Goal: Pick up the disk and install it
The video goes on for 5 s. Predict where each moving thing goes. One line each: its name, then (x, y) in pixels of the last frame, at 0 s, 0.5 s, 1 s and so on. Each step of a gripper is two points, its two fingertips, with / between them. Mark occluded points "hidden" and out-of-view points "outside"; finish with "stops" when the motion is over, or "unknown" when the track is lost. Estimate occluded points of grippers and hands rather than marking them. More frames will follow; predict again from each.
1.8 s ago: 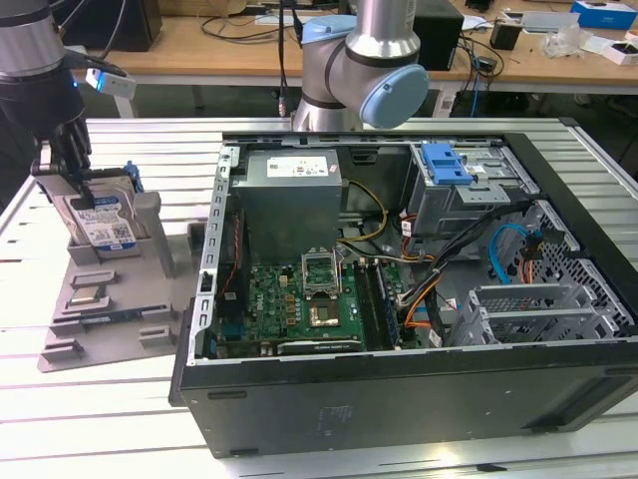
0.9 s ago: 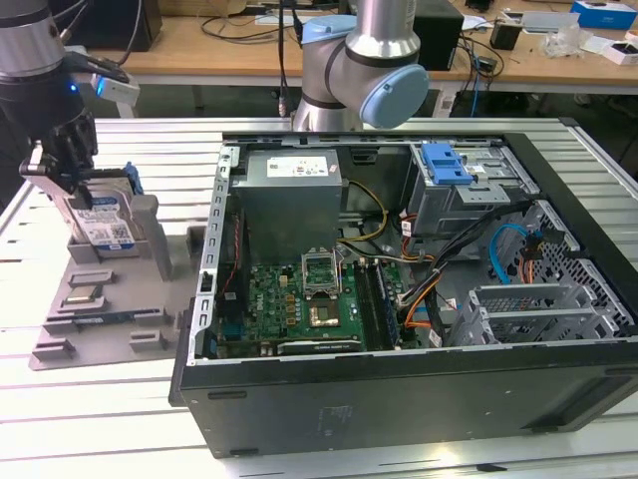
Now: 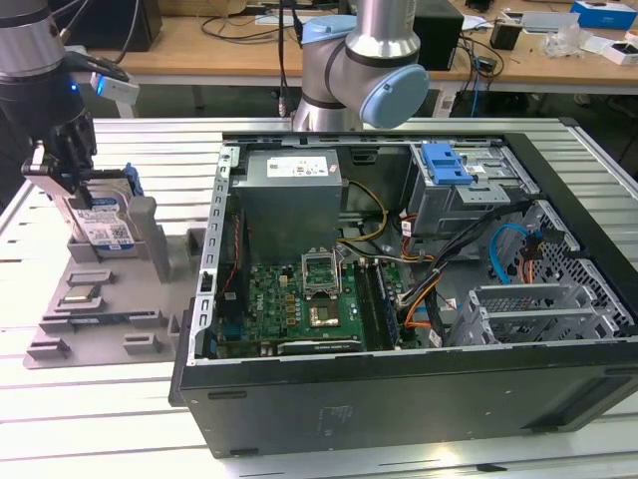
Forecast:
hard disk in blue caddy: (101, 214) (99, 207) (95, 199) (92, 191) (89, 184) (84, 174) (80, 164) (76, 154) (72, 145) (68, 136) (62, 121)
gripper: (87, 191)/(80, 205) (85, 186)/(77, 199) (79, 174)/(72, 187) (75, 165)/(67, 178) (71, 156)/(63, 169) (66, 145)/(58, 158) (62, 136)/(53, 149) (57, 125)/(48, 138) (53, 116)/(43, 129) (47, 104)/(37, 116) (39, 88)/(29, 100)

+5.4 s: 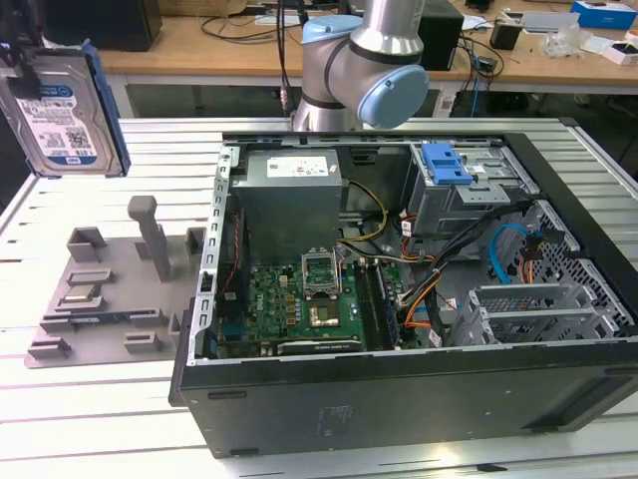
hard disk in blue caddy: (59, 114) (52, 101) (46, 89) (41, 78) (36, 68) (31, 58) (24, 44) (17, 32) (18, 27) (24, 27) (39, 27)
gripper: (35, 79)/(24, 91) (28, 63)/(16, 74) (22, 50)/(9, 61) (15, 36)/(2, 47) (10, 26)/outside (4, 14)/outside outside outside outside outside outside

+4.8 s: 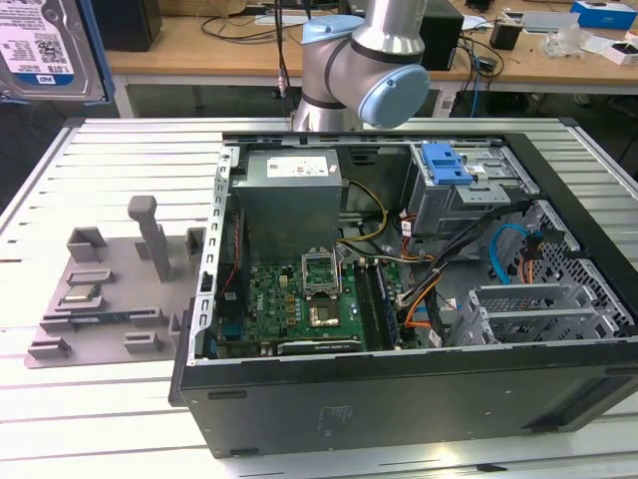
hard disk in blue caddy: (28, 27) (55, 27) (79, 27) (100, 27) (126, 27) (151, 27) (174, 27) (197, 27) (220, 27) (242, 27) (263, 27)

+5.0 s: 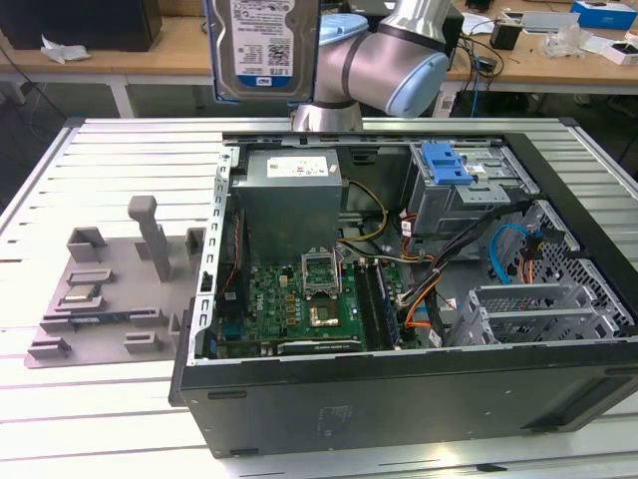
hard disk in blue caddy: (263, 27) (285, 27) (306, 28) (324, 28) (342, 28) (363, 28) (390, 28) (412, 28) (431, 28) (446, 28) (464, 28)

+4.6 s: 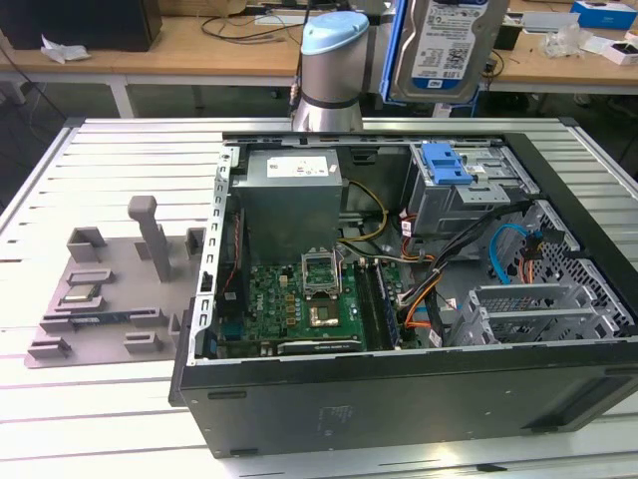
hard disk in blue caddy: (450, 28) (468, 28) (486, 29) (504, 29) (518, 29) (538, 30) (559, 30) (576, 30) (586, 32) (591, 35) (595, 43)
gripper: outside outside outside outside/(509, 0) outside/(524, 1) outside/(544, 2) outside/(566, 3) outside/(583, 4) outside/(595, 5) outside/(597, 7) (588, 4)/(603, 13)

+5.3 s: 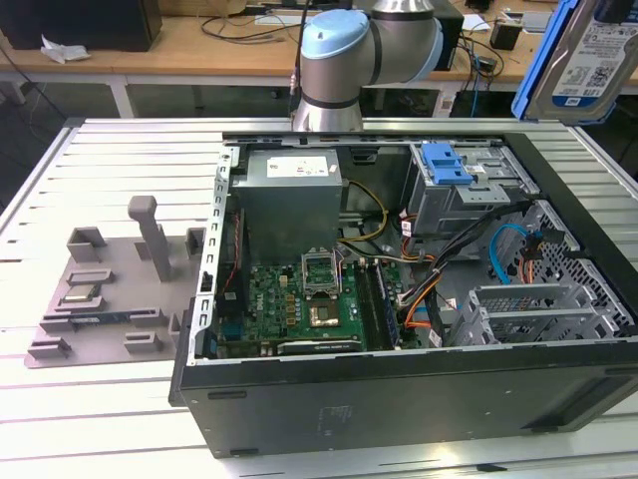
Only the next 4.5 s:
hard disk in blue caddy: (597, 47) (606, 59) (612, 67) (617, 76) (623, 87) (628, 98) (634, 108) (636, 120) (636, 135) (636, 150)
gripper: (593, 9)/(609, 19) (602, 17)/(619, 27) (608, 23)/(626, 34) (616, 31)/(635, 43) (623, 38)/outside (629, 45)/outside outside outside outside outside

